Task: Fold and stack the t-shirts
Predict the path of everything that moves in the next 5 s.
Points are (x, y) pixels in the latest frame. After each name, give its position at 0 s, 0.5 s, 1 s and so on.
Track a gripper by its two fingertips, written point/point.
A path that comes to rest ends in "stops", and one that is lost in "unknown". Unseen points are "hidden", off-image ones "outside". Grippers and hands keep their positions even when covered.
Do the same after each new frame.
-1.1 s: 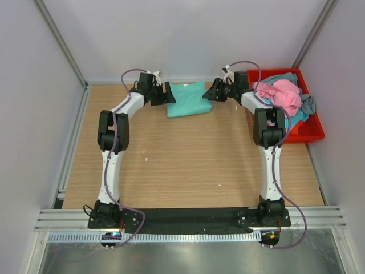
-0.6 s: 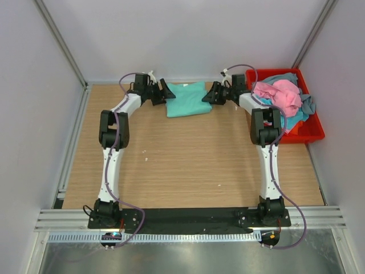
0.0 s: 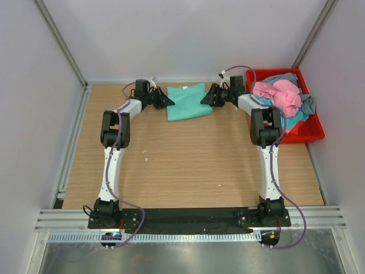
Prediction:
folded teal t-shirt: (188, 102) (185, 129) (152, 140) (118, 123) (104, 112) (97, 105) (93, 103) stops
robot's left gripper: (174, 104)/(175, 104) (170, 128)/(170, 128) (136, 135)/(137, 135) (100, 119)/(100, 119) (89, 112)/(90, 112) (81, 103)/(81, 103) (77, 100)/(78, 100) (76, 102)/(92, 102) (104, 91)/(123, 88) (122, 126)/(138, 126) (112, 124)/(131, 126)
robot's right gripper: (200, 103)/(206, 105) (209, 109)/(216, 108) (217, 115)/(225, 112) (220, 117)/(229, 114) (222, 120)/(230, 116) (224, 119)/(233, 116) (227, 120)/(235, 117) (229, 120)/(238, 118) (235, 122)/(253, 120) (244, 125)/(263, 128) (250, 118)/(270, 119)

